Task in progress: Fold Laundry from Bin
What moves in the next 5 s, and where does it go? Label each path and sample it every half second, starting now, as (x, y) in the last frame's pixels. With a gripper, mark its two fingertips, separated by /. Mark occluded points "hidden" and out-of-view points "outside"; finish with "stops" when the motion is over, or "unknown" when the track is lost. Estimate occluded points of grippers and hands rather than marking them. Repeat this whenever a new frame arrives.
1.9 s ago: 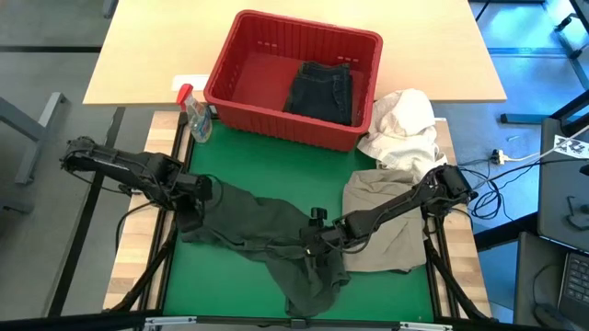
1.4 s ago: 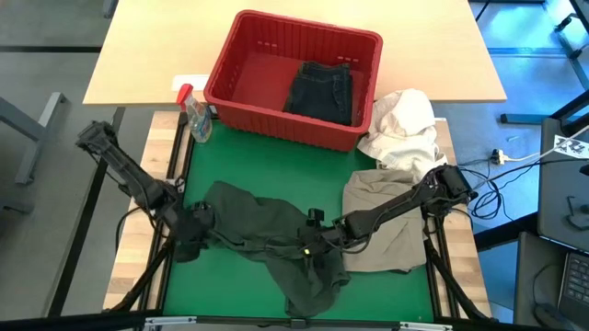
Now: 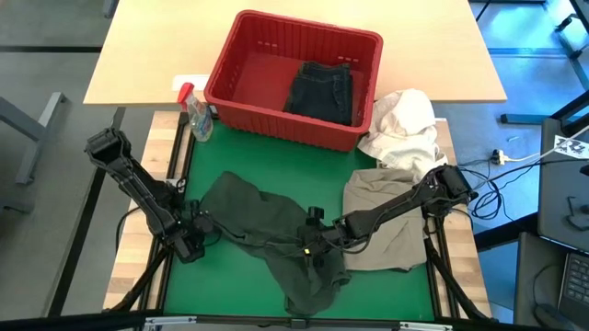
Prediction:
left gripper: (219, 227)/(216, 231) (216, 223)/(213, 228) (215, 225)/(212, 233) (208, 221)/(210, 231) (211, 229)/(210, 236) (214, 237)/(211, 241) (203, 242)/(200, 246) (195, 247)/(192, 251) (197, 253)/(193, 256) (204, 255)/(200, 259) (218, 251)/(216, 257)
right gripper: (294, 242)/(294, 252) (294, 242)/(294, 252) (294, 242)/(294, 252) (294, 242)/(294, 252) (294, 242)/(294, 249) (294, 242)/(294, 247) (293, 232)/(294, 237) (292, 223)/(293, 228) (291, 223)/(292, 228) (289, 224)/(290, 228) (283, 225)/(284, 230)

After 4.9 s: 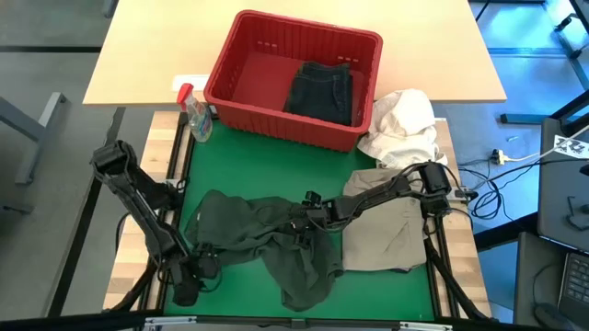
left gripper: (216, 254)/(214, 259) (227, 240)/(226, 247) (234, 229)/(235, 237) (234, 230)/(235, 238) (228, 237)/(228, 243) (226, 231)/(226, 237) (226, 229)/(225, 234) (225, 240)/(223, 245) (224, 252)/(221, 257) (224, 256)/(221, 260) (220, 259)/(217, 263)
right gripper: (286, 224)/(287, 229) (268, 227)/(269, 235) (260, 230)/(262, 239) (267, 231)/(269, 238) (269, 231)/(270, 236) (269, 231)/(270, 236) (269, 231)/(270, 236) (269, 231)/(270, 236) (269, 231)/(270, 236) (269, 231)/(270, 236) (258, 234)/(260, 244)

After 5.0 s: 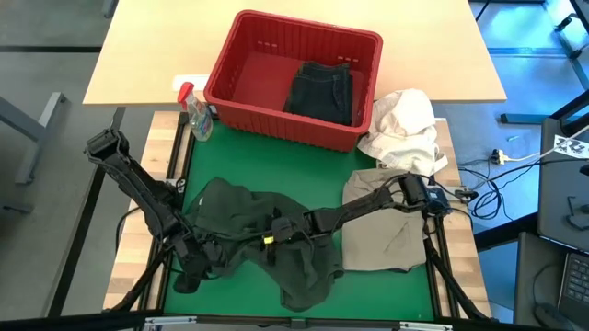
left gripper: (220, 259)/(217, 263) (232, 247)/(230, 251) (240, 247)/(238, 252) (236, 244)/(234, 248) (229, 242)/(227, 246) (235, 240)/(233, 244) (228, 237)/(227, 241) (225, 236)/(224, 241) (225, 235)/(224, 239) (222, 237)/(221, 241) (218, 237)/(217, 242)
right gripper: (258, 234)/(260, 244) (256, 248)/(258, 260) (252, 247)/(254, 257) (274, 261)/(276, 266) (290, 251)/(292, 256) (291, 221)/(293, 231) (283, 242)/(285, 256) (276, 250)/(278, 265) (279, 250)/(281, 260) (293, 252)/(295, 258) (295, 237)/(297, 241)

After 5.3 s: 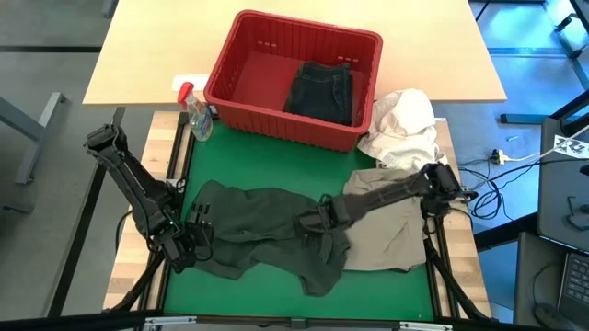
dark green trousers: (268, 235) (266, 238) (264, 241) (261, 246) (257, 253) (257, 254) (259, 254) (262, 244) (270, 235) stops
left gripper: (215, 237)/(214, 242) (212, 238)/(211, 242) (208, 238)/(207, 243) (203, 245)/(202, 250) (198, 257)/(197, 262) (194, 258)/(191, 264) (207, 252)/(200, 258) (223, 235)/(217, 242) (240, 214)/(234, 221) (244, 212)/(239, 220) (235, 214)/(230, 222)
right gripper: (294, 224)/(296, 229) (302, 233)/(304, 238) (309, 242)/(311, 247) (311, 259)/(312, 263) (308, 280)/(310, 285) (306, 273)/(309, 280) (296, 259)/(301, 270) (308, 264)/(312, 274) (314, 269)/(317, 274) (307, 252)/(309, 257) (322, 268)/(324, 273)

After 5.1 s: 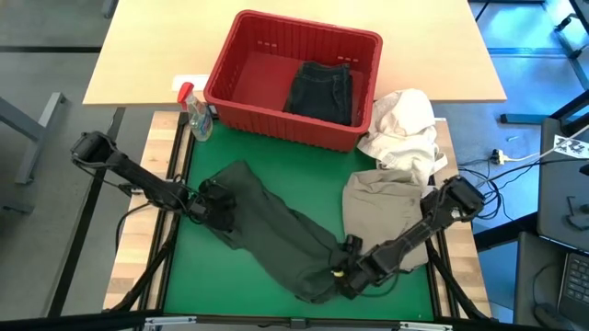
dark green trousers: (272, 234) (274, 246) (273, 242) (271, 236) (270, 232) stops
left gripper: (233, 214)/(227, 222) (239, 221)/(234, 229) (238, 204)/(231, 212) (240, 186)/(234, 195) (251, 182)/(247, 193) (263, 214)/(261, 228) (275, 263)/(271, 278) (278, 280)/(275, 291) (278, 289)/(276, 296) (278, 294)/(276, 298) (275, 292)/(274, 297)
right gripper: (327, 273)/(329, 278) (324, 287)/(325, 292) (315, 267)/(317, 273) (306, 252)/(309, 260) (308, 247)/(312, 258) (319, 251)/(323, 264) (324, 264)/(328, 277) (325, 267)/(329, 279) stops

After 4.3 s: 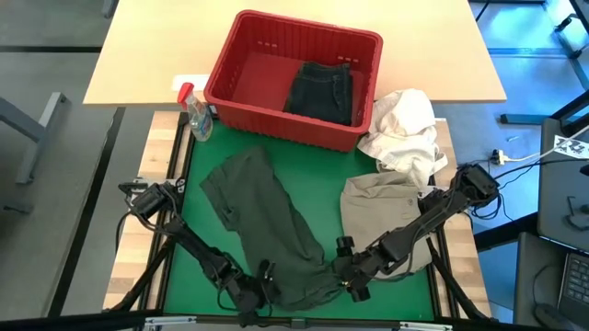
dark green trousers: (271, 233) (270, 232) (269, 231) (269, 234) (270, 249) (270, 256) (271, 259) (259, 239) (256, 233) (255, 230) (255, 228)
left gripper: (279, 294)/(277, 299) (276, 293)/(275, 298) (274, 292)/(272, 296) (271, 294)/(270, 299) (271, 311)/(270, 316) (268, 319)/(267, 323) (265, 319)/(264, 324) (235, 265)/(236, 269) (221, 230)/(223, 234) (216, 221)/(219, 228) (216, 220)/(221, 233)
right gripper: (326, 268)/(329, 279) (324, 269)/(327, 278) (322, 270)/(324, 277) (323, 272)/(324, 277) (334, 278)/(336, 283) (338, 279)/(340, 283) (342, 283)/(344, 287) (300, 224)/(302, 229) (276, 192)/(277, 197) (267, 181)/(268, 188) (263, 182)/(266, 192)

